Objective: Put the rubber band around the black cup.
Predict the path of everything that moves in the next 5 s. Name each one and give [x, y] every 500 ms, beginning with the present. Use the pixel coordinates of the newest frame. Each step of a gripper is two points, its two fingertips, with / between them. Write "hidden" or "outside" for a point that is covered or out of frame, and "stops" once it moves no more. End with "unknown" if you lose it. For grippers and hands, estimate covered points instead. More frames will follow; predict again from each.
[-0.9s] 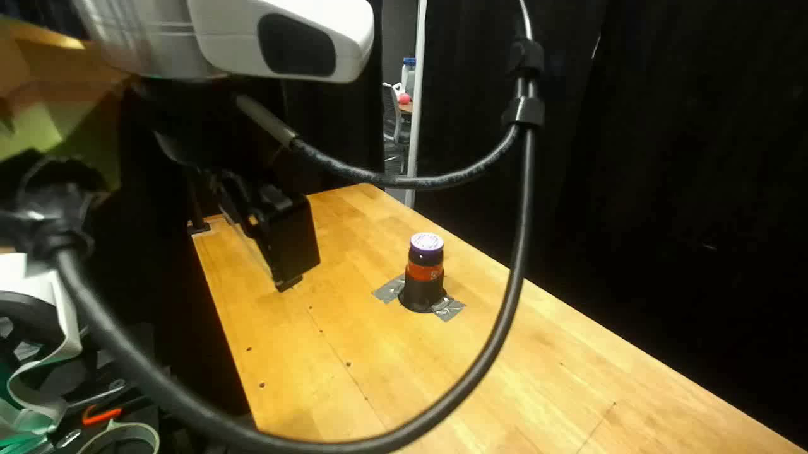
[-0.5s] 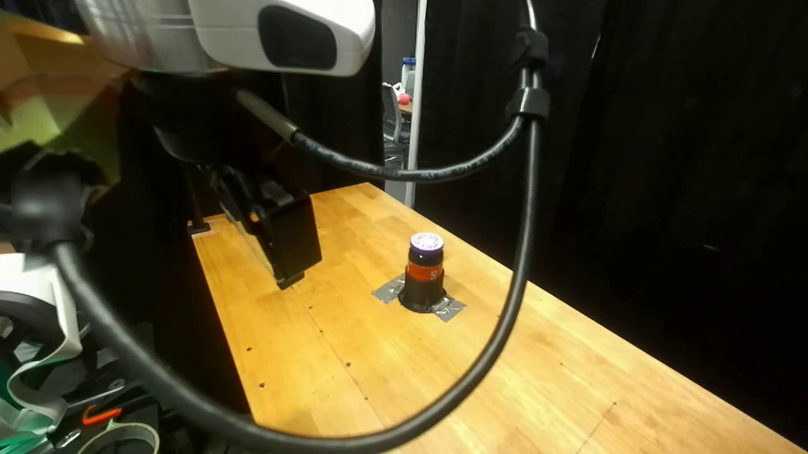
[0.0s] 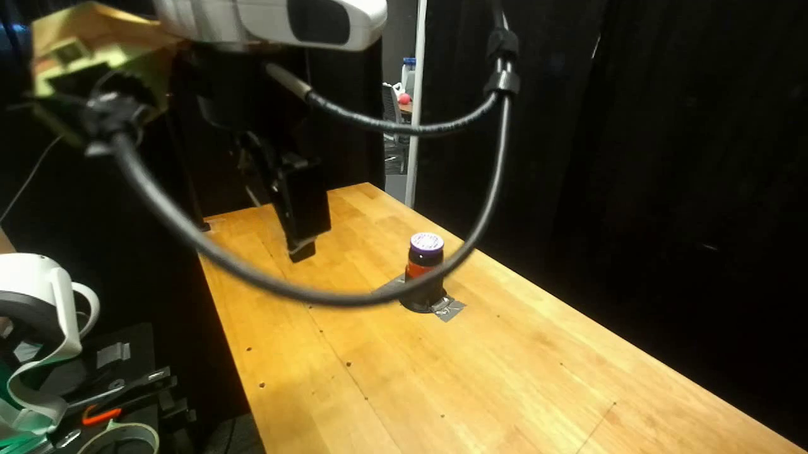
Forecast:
rubber band: [278, 218] [337, 187] [399, 196] [434, 205] [448, 227] [443, 244] [436, 247] [433, 245] [425, 246] stops
gripper: [303, 260]/[265, 209] [353, 210]/[328, 185] [420, 221]/[389, 201] [455, 224]/[423, 207] [465, 244]/[435, 227] [458, 261]/[428, 242] [448, 266]/[420, 244] [448, 260]/[421, 237] [436, 266]/[410, 242] [445, 275]/[420, 251] [437, 274]/[413, 250]

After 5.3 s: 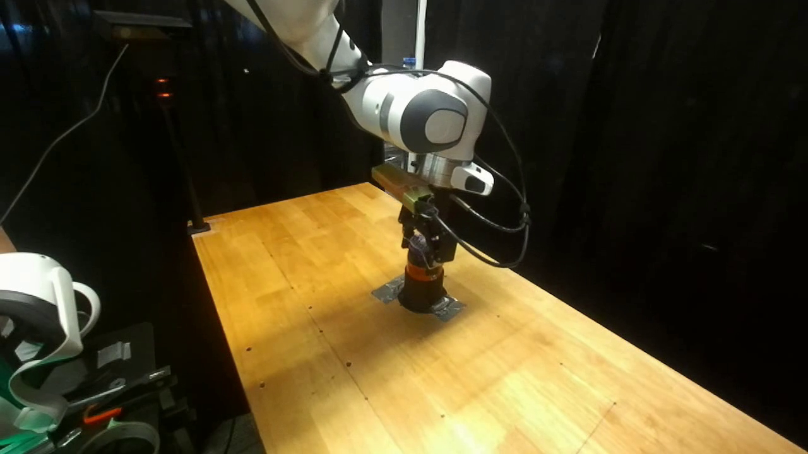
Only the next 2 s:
gripper: [430, 274]/[407, 249] [421, 280]/[399, 254] [414, 265]/[404, 255] [423, 251]/[423, 251] [411, 240]/[410, 240]

